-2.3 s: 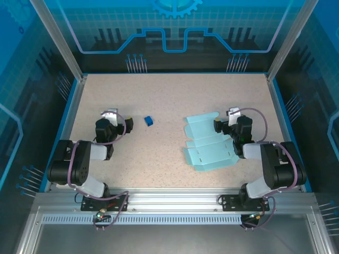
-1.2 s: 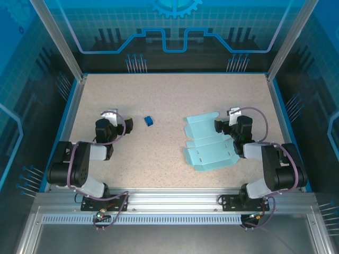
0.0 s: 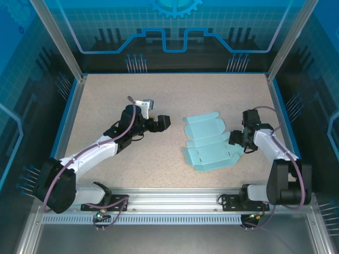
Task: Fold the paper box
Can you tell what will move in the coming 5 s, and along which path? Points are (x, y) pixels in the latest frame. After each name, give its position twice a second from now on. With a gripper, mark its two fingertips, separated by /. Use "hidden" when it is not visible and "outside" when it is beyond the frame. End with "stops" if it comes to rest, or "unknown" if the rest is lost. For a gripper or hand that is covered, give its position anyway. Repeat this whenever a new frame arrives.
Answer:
light blue paper box: (211, 143) (203, 134) (195, 125) (187, 121) (176, 125) (173, 127) (173, 128) (172, 124) (174, 119) (176, 116) (178, 115)
robot's left gripper: (155, 118)/(169, 119) (154, 119)/(169, 120) (156, 110)/(171, 111) (174, 90)/(183, 106) (181, 92)/(180, 113) (175, 103)/(173, 113) (174, 107)/(173, 112) (172, 107)/(172, 108) (160, 105)/(160, 106) stops
robot's right gripper: (233, 141)/(248, 145) (235, 142)/(241, 143) (225, 134)/(226, 134) (211, 116)/(211, 116) (202, 114)/(202, 114) (202, 115)/(202, 115) (201, 115)/(201, 115) (202, 113)/(210, 104) (205, 122)/(215, 114) (203, 114)/(208, 108) (205, 109)/(207, 106)

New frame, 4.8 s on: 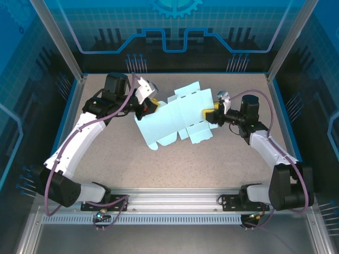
light blue paper box: (177, 115) (178, 116) (178, 117) (178, 120) (176, 122) (177, 122) (177, 123) (177, 126) (178, 126) (179, 127) (180, 128)
robot's left gripper: (159, 105)/(159, 105) (159, 105)/(159, 105) (160, 99)/(165, 110) (169, 97)/(172, 112) (172, 103)/(173, 109) (173, 106)/(173, 106) (173, 107)/(174, 107) (174, 110)/(174, 110) stops
robot's right gripper: (203, 112)/(206, 107) (206, 107)/(206, 107) (206, 114)/(206, 114) (204, 118)/(205, 118) (203, 118)/(203, 118) (203, 113)/(203, 113) (201, 109)/(202, 109) (202, 114)/(204, 112) (201, 115)/(206, 110) (202, 110)/(202, 110) (202, 111)/(203, 111)

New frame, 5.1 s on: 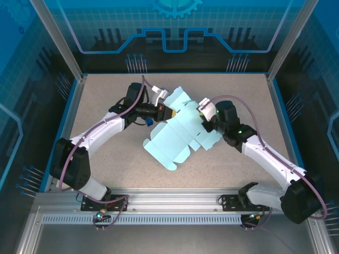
light blue paper box: (181, 129) (185, 133) (190, 137) (192, 139) (190, 139) (187, 140) (185, 140) (186, 138) (190, 138) stops
robot's left gripper: (175, 113)/(175, 113) (166, 110)/(172, 112) (178, 133)/(184, 136) (189, 140)/(191, 141) (191, 141)/(192, 141) (191, 141)/(191, 141) (189, 140)/(190, 140) (184, 138)/(190, 139) (169, 127)/(175, 127) (155, 121)/(162, 120) (158, 120)/(167, 120)
robot's right gripper: (203, 113)/(204, 112) (207, 128)/(208, 127) (211, 127)/(211, 127) (211, 127)/(211, 127) (206, 128)/(206, 128) (195, 130)/(196, 130) (192, 130)/(193, 130) (197, 126)/(197, 126) (202, 122)/(202, 122) stops

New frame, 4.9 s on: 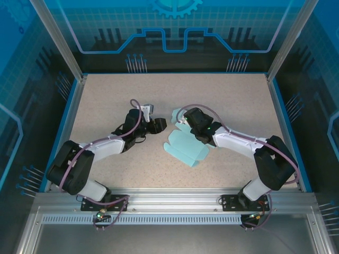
robot's left gripper: (157, 122)/(166, 121) (160, 112)/(169, 114) (163, 107)/(172, 111) (159, 116)/(168, 119) (174, 129)/(182, 134) (173, 123)/(183, 129) (177, 125)/(185, 130) (183, 126)/(190, 132) (185, 129)/(192, 135) (176, 117)/(184, 123) (183, 112)/(189, 117)

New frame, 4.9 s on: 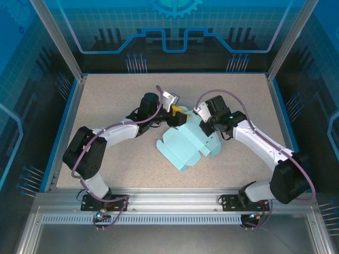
light blue paper box: (189, 138) (190, 137) (191, 137) (193, 138) (194, 139) (196, 139) (197, 140) stops
robot's left gripper: (182, 111)/(189, 117) (188, 116)/(192, 121) (180, 117)/(185, 122) (157, 108)/(165, 111) (159, 112)/(165, 113) (167, 117)/(172, 119) (173, 123)/(177, 125) (179, 124)/(182, 127) (181, 125)/(183, 127) (182, 125)/(185, 128) (183, 124)/(186, 127)

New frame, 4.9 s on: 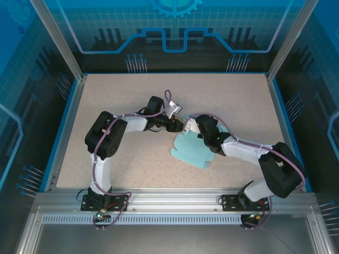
light blue paper box: (199, 140) (200, 140) (200, 140) (200, 141) (200, 140) (199, 139) (197, 139) (196, 140) (194, 141) stops

